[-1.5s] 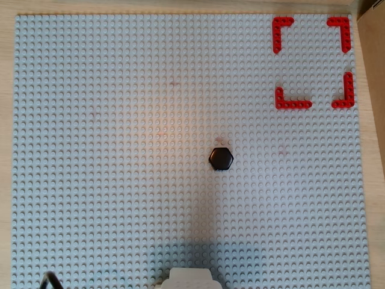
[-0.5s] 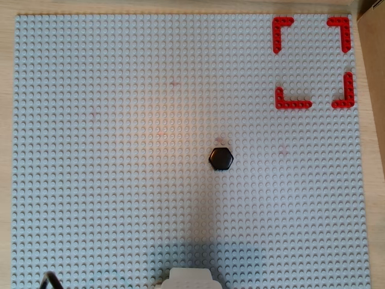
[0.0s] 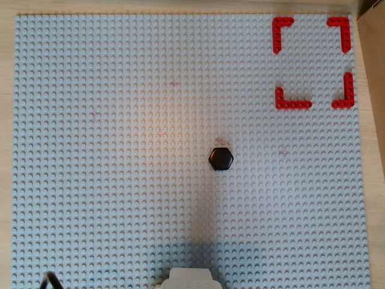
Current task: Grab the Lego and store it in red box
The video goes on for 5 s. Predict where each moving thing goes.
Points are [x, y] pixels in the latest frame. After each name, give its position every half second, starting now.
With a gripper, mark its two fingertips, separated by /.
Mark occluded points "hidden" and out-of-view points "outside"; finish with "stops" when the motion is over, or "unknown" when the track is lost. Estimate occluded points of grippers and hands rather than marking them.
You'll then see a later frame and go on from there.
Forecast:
white robot gripper: outside outside outside outside outside [203, 167]/[245, 160] [204, 166]/[245, 160] [205, 163]/[243, 159] [207, 161]/[240, 159] [209, 160]/[234, 159] [241, 127]/[268, 129]

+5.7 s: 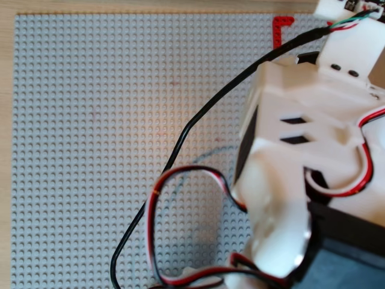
black hexagonal Lego piece: [312, 68] hidden hidden hidden hidden hidden hidden [302, 79] stops
white robot gripper: [296, 69]/[327, 76] [313, 69]/[340, 79] [323, 70]/[346, 82] [301, 76]/[325, 86] [289, 73]/[319, 85] [258, 124]/[293, 133] [222, 188]/[261, 193] [201, 226]/[242, 229] outside outside outside

